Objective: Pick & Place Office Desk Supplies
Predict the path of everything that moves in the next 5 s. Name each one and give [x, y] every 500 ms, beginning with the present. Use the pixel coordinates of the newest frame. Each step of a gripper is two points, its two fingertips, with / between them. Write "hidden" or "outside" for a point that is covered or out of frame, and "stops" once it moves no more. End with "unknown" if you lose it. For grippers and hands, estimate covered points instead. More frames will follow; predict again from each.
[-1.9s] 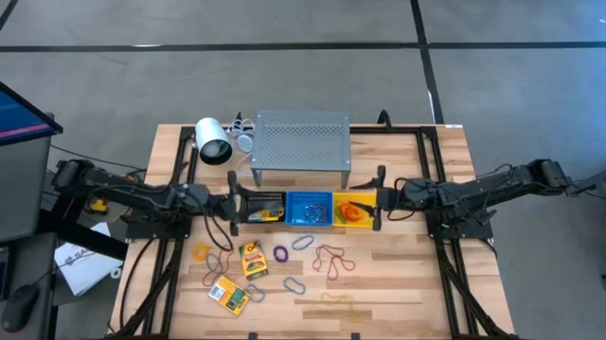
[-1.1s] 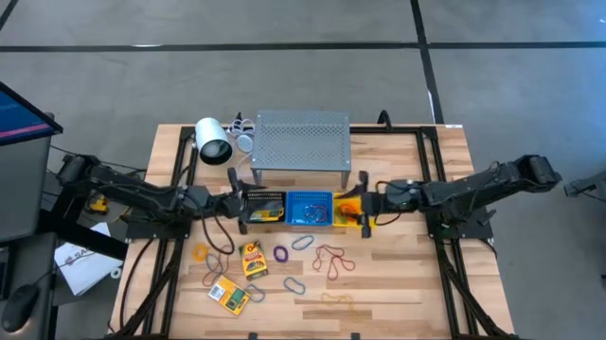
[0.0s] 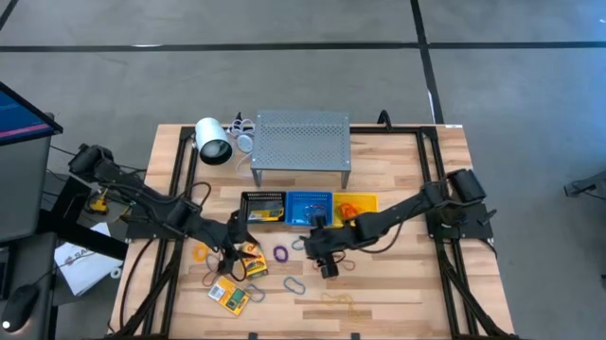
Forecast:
robot's right gripper: [307, 257]/[305, 245] [301, 254]/[300, 243] [302, 255]/[302, 247] [303, 253]/[303, 248] [304, 251]/[304, 250] [299, 259]/[299, 259] [299, 253]/[299, 253] [305, 221]/[305, 221] [308, 209]/[308, 209] [306, 214]/[306, 214] [305, 217]/[305, 217]

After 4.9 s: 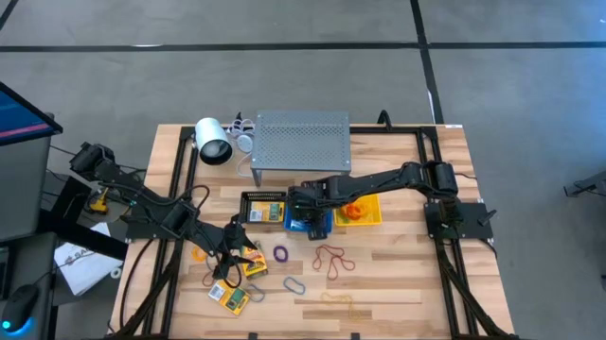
robot's left gripper: [257, 250]/[254, 262] [257, 250]/[254, 262] [257, 250]/[254, 263] [258, 251]/[254, 263] [258, 250]/[254, 263] [258, 250]/[254, 263] [264, 246]/[261, 259] [266, 243]/[263, 255] stops
robot's right gripper: [305, 216]/[305, 216] [305, 220]/[305, 217] [309, 224]/[308, 211] [313, 213]/[313, 200] [311, 211]/[310, 198] [324, 215]/[323, 201] [357, 240]/[352, 228] [343, 269]/[340, 259] [331, 290]/[330, 280] [339, 272]/[340, 262] [341, 267]/[343, 257]

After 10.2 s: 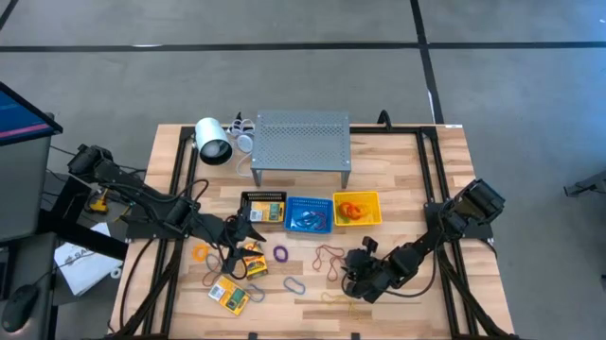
red rubber band: [340, 268] [338, 269] [335, 270] [333, 271] [321, 266] [311, 255] [304, 232] [311, 214] [310, 215] stops
robot's right gripper: [342, 267]/[345, 260] [344, 268]/[346, 262] [343, 267]/[343, 267] [327, 274]/[327, 274] [312, 266]/[312, 266] [308, 251]/[308, 251] [307, 228]/[307, 228] [310, 204]/[310, 204] [308, 210]/[308, 210] [308, 218]/[308, 218] [311, 222]/[311, 222]

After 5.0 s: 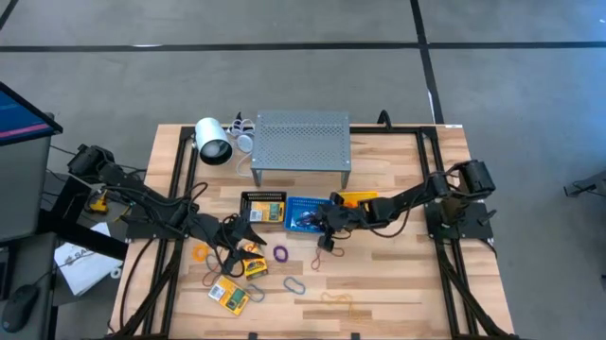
robot's left gripper: [267, 245]/[263, 257] [267, 245]/[263, 257] [265, 245]/[262, 257] [258, 249]/[254, 260] [252, 255]/[243, 268] [262, 253]/[255, 266] [277, 249]/[273, 261] [279, 250]/[275, 262] [284, 254]/[281, 266] stops
robot's right gripper: [311, 222]/[311, 222] [308, 222]/[311, 214] [304, 224]/[305, 211] [320, 241]/[316, 225] [336, 260]/[328, 243] [338, 275]/[328, 259] [331, 265]/[328, 248] [348, 258]/[343, 246] [361, 251]/[356, 241] stops

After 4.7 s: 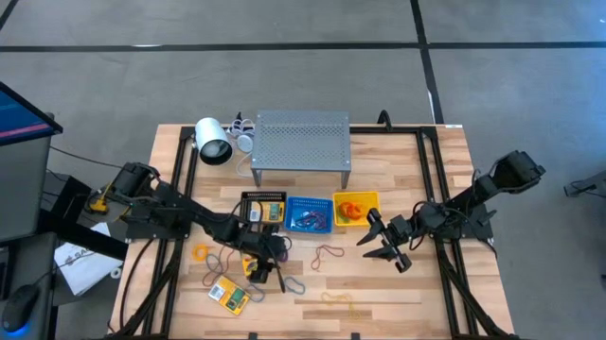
robot's left gripper: [282, 257]/[279, 268] [285, 257]/[282, 269] [298, 255]/[296, 266] [284, 259]/[282, 270] [281, 256]/[280, 267] [281, 258]/[279, 268] [281, 259]/[279, 268] [281, 258]/[280, 264] [282, 261]/[282, 262] [282, 262]/[280, 271] [283, 259]/[281, 270]

